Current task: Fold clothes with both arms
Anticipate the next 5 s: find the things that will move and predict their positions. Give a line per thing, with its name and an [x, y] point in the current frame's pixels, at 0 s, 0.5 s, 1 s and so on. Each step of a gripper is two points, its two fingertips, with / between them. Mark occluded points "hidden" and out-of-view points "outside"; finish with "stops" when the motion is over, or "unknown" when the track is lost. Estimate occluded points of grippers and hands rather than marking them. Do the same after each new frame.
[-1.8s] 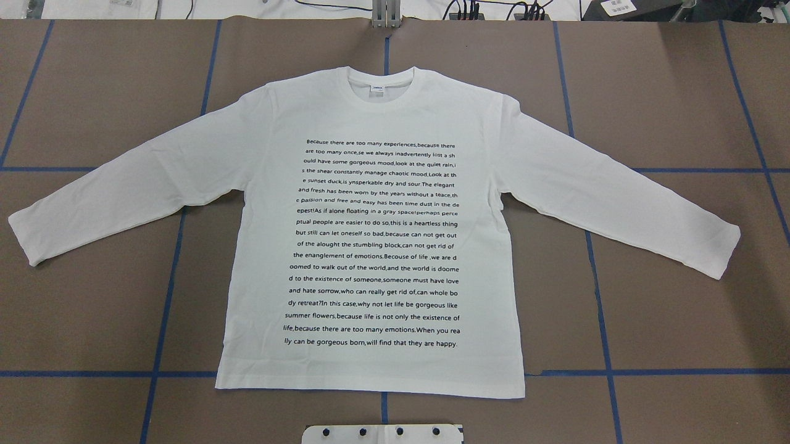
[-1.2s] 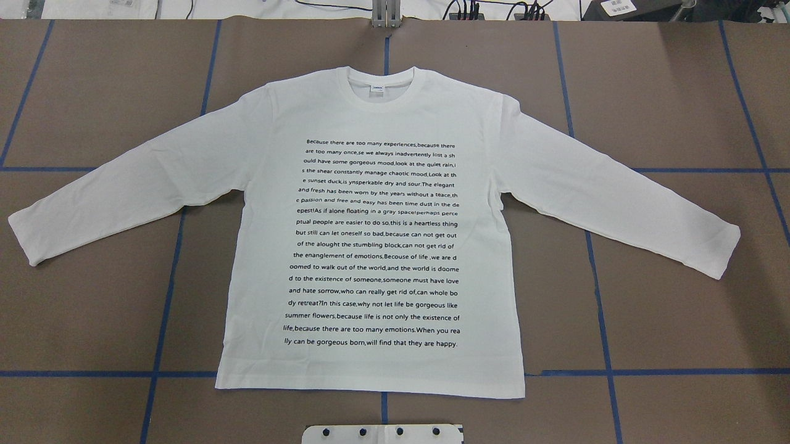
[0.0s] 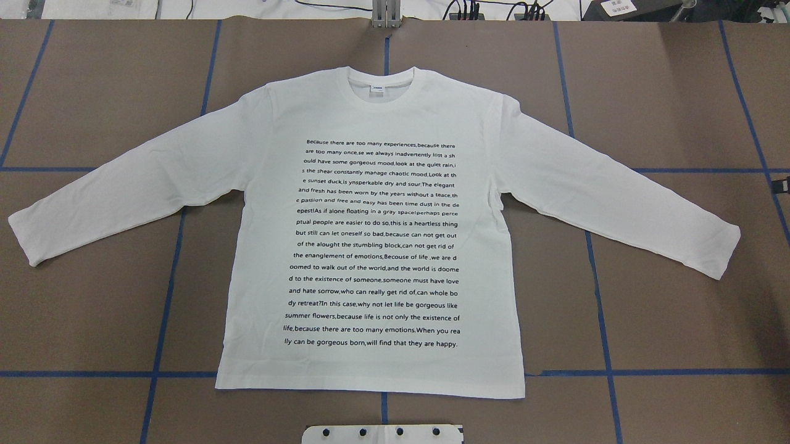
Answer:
white long-sleeved shirt: [374, 227] [374, 227] [374, 227] [374, 227] [374, 227] [374, 227] [373, 226] [367, 224] [356, 225] [348, 227] [346, 228]
robot's right gripper: [777, 187]/outside [717, 215]/[757, 213] [720, 225]/[755, 224] [719, 230]/[748, 229] [719, 231]/[735, 230] [721, 224]/[722, 223] [707, 171]/[708, 171] [632, 98]/[633, 98] [469, 71]/[470, 71] [320, 92]/[325, 92] [268, 104]/[307, 109]

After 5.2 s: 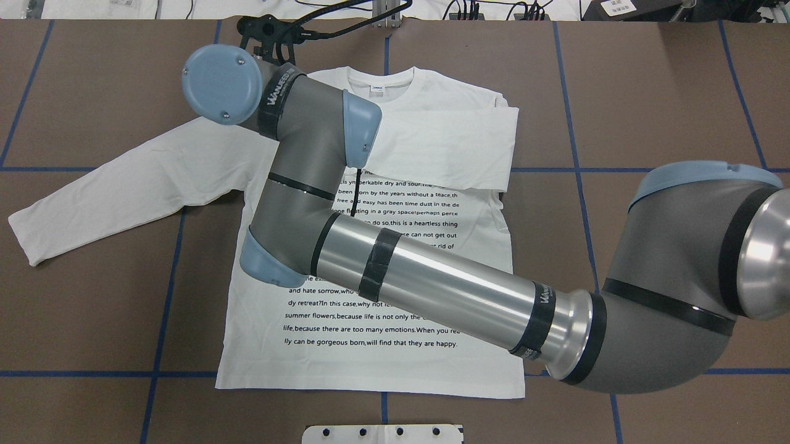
white long-sleeved shirt: [346, 228] [346, 228] [346, 228] [346, 228] [346, 228] [346, 228] [346, 228] [346, 228] [351, 228] [359, 229] [368, 231]
robot's left gripper: outside outside outside outside/[17, 238] [13, 238]/[44, 261] [25, 245]/[43, 259] [28, 249]/[46, 262] [40, 255]/[40, 255] [45, 200]/[46, 200] [106, 98]/[106, 99] [246, 64]/[247, 64]
robot's right gripper: [269, 101]/[317, 108] [354, 87]/[405, 92] [503, 83]/[555, 78] [569, 97]/[621, 88] [579, 102]/[631, 93] stops

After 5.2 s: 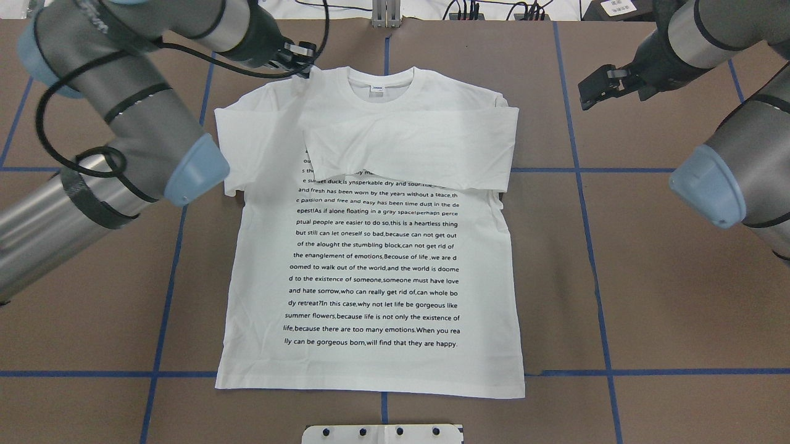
robot's left gripper: [311, 76]/[311, 76] [432, 146]/[433, 146] [434, 174]/[461, 177] [280, 105]/[322, 125] [169, 58]/[207, 90] [154, 60]/[192, 92] [152, 61]/[190, 93] [150, 64]/[187, 96] [148, 66]/[186, 98] stops
robot's right gripper: [583, 105]/[636, 96] [584, 105]/[636, 96] [575, 105]/[628, 98] [501, 112]/[553, 110] [417, 125]/[466, 123] [389, 150]/[433, 147] [394, 164]/[431, 161] [400, 169]/[433, 166] [406, 174]/[436, 171] [416, 171]/[423, 170] [435, 163]/[436, 163]

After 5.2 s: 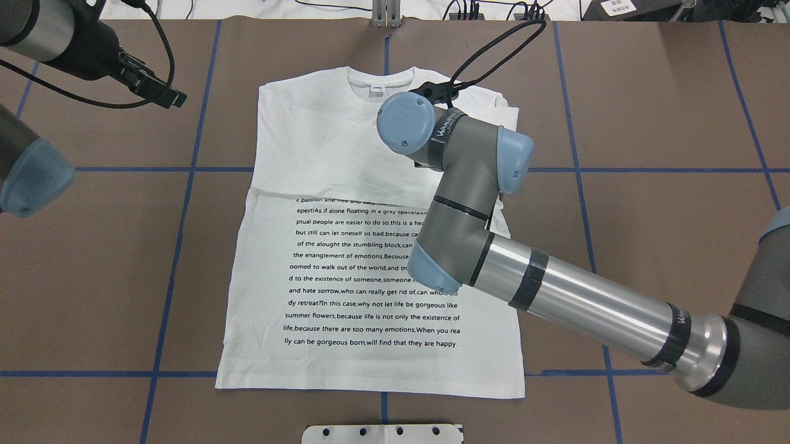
robot's left gripper: [144, 70]/[183, 101] [145, 71]/[184, 102] [155, 91]/[197, 116] [202, 175]/[248, 190] [211, 282]/[261, 288] [196, 341]/[245, 345] [199, 366]/[244, 370] [207, 372]/[240, 375] [213, 375]/[238, 378] [226, 378]/[227, 378] [232, 377]/[232, 377]
robot's right gripper: [457, 164]/[458, 163] [482, 169]/[490, 167] [456, 165]/[499, 159] [479, 217]/[531, 215] [483, 286]/[537, 289] [492, 308]/[546, 311] [494, 309]/[547, 312] [493, 311]/[547, 313] [493, 313]/[547, 315] [494, 317]/[548, 318] [502, 334]/[555, 335]

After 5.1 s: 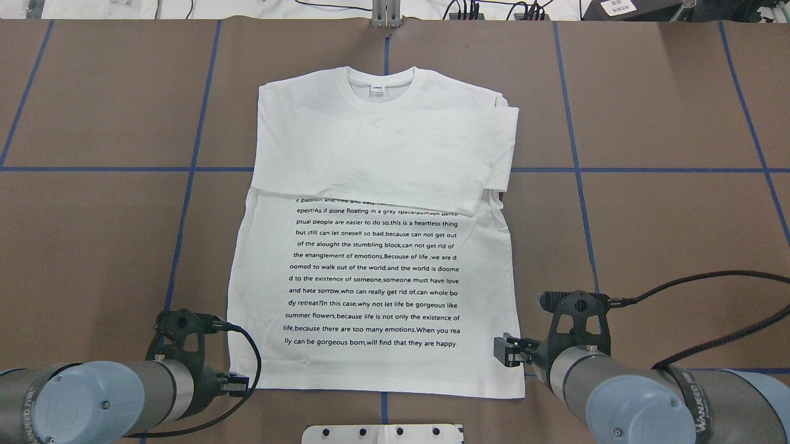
white long-sleeved shirt: [375, 236] [375, 236] [375, 236] [375, 236] [376, 236] [378, 247] [380, 280] [376, 251] [372, 210] [369, 197] [368, 194]
robot's left gripper: [233, 378]/[233, 378] [236, 378]/[236, 378] [236, 378]/[236, 378] [236, 378]/[236, 378] [237, 378]/[237, 378] [233, 385]/[234, 385] [189, 421]/[189, 421] [197, 307]/[197, 307] [191, 165]/[192, 165] [210, 116]/[210, 116] [232, 118]/[232, 119]
robot's right gripper: [504, 338]/[556, 339] [511, 367]/[541, 369] [507, 382]/[528, 384] [504, 384]/[524, 385] [513, 384]/[515, 384] [530, 374]/[532, 374] [587, 381]/[589, 381] [565, 286]/[567, 286] [539, 160]/[541, 160] [511, 103]/[512, 103] [496, 103]/[497, 103]

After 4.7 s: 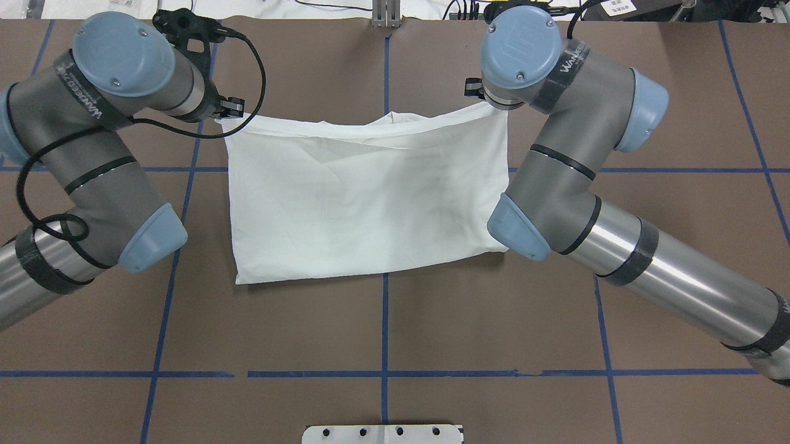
white long-sleeved shirt: [368, 195] [368, 194] [369, 194] [370, 192] [370, 192] [370, 192] [370, 192] [365, 190] [330, 173] [302, 157] [299, 146]
robot's left gripper: [219, 113]/[220, 113] [234, 124]/[234, 124] [231, 129]/[250, 133] [191, 165]/[235, 178] [205, 225]/[248, 234] [225, 258]/[266, 267] [242, 268]/[267, 273] [250, 261]/[252, 262] [186, 171]/[188, 171] [187, 74]/[189, 75] [209, 45]/[223, 49]
robot's right gripper: [502, 100]/[503, 100] [495, 107]/[497, 107] [476, 106]/[499, 105] [478, 115]/[523, 110] [481, 119]/[525, 115] [481, 120]/[525, 115] [480, 119]/[524, 115] [479, 119]/[524, 115] [474, 122]/[519, 118] [459, 130]/[505, 127] [423, 152]/[469, 154]

